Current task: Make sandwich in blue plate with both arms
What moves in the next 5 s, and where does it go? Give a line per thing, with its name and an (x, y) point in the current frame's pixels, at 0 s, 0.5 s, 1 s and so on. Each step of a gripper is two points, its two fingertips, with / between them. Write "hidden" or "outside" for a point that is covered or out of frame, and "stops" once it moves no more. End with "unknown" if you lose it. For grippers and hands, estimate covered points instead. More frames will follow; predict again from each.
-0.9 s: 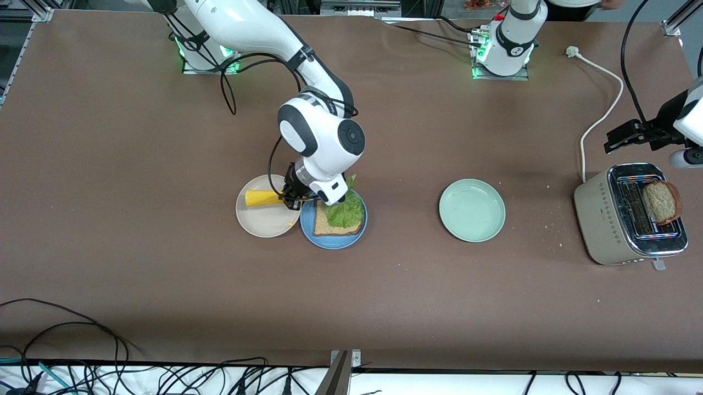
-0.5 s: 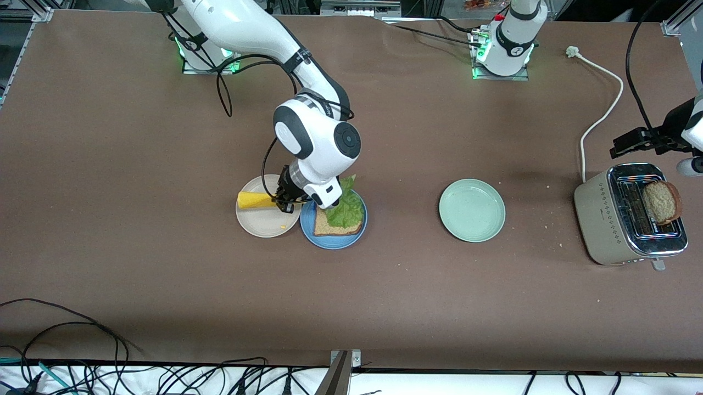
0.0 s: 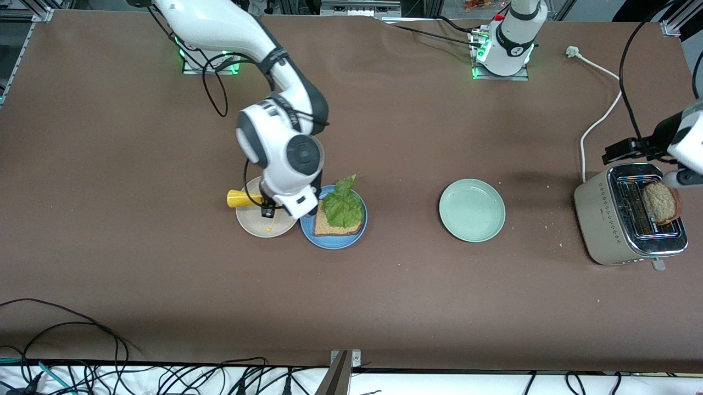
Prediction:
yellow mustard bottle: (245, 199) (222, 196) (208, 195) stops
bread slice: (660, 203) (660, 203) (661, 203) (664, 204) (667, 205) (666, 205) (657, 206) (649, 206) (563, 203) (471, 191) (388, 185)
robot's left gripper: (605, 161)/(645, 157) (639, 177)/(676, 174) (659, 193)/(694, 191) (656, 196)/(686, 195) (667, 197)/(672, 197) (696, 193)/(699, 193) outside (672, 191)/(676, 192) (578, 191)/(581, 192) (480, 172)/(482, 173) (391, 177)/(394, 178)
robot's right gripper: (263, 201)/(264, 199) (227, 205)/(227, 203) (191, 189)/(191, 187) (192, 192)/(191, 191) (201, 194)/(200, 193) (207, 194)/(206, 193) (201, 207)/(194, 188) (166, 214)/(158, 183) (138, 205)/(134, 170) (122, 193)/(122, 158) (98, 172)/(110, 140)

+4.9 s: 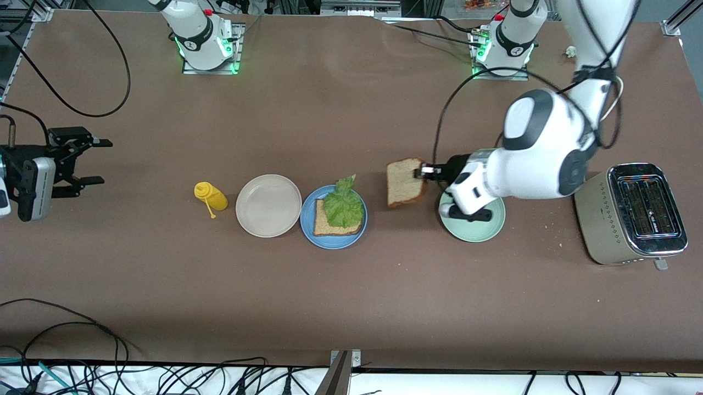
bread slice: (405, 182) (348, 193) (332, 204) (332, 210) (333, 217) stops
robot's left gripper: (414, 173)/(416, 173) (356, 184)/(358, 184) (338, 195)/(341, 195) (330, 197)/(332, 197) (345, 213)/(356, 214) (348, 216)/(372, 218) (440, 239)/(468, 241) (530, 200)/(566, 204) (587, 146)/(632, 149) (591, 132)/(640, 135) (588, 132)/(636, 135)
robot's right gripper: (103, 178)/(111, 144) (98, 151)/(122, 127) (85, 131)/(121, 128) (75, 143)/(112, 153) (75, 134)/(111, 146) (75, 135)/(111, 146) (52, 122)/(92, 132) (51, 119)/(91, 130) (52, 119)/(92, 129) stops

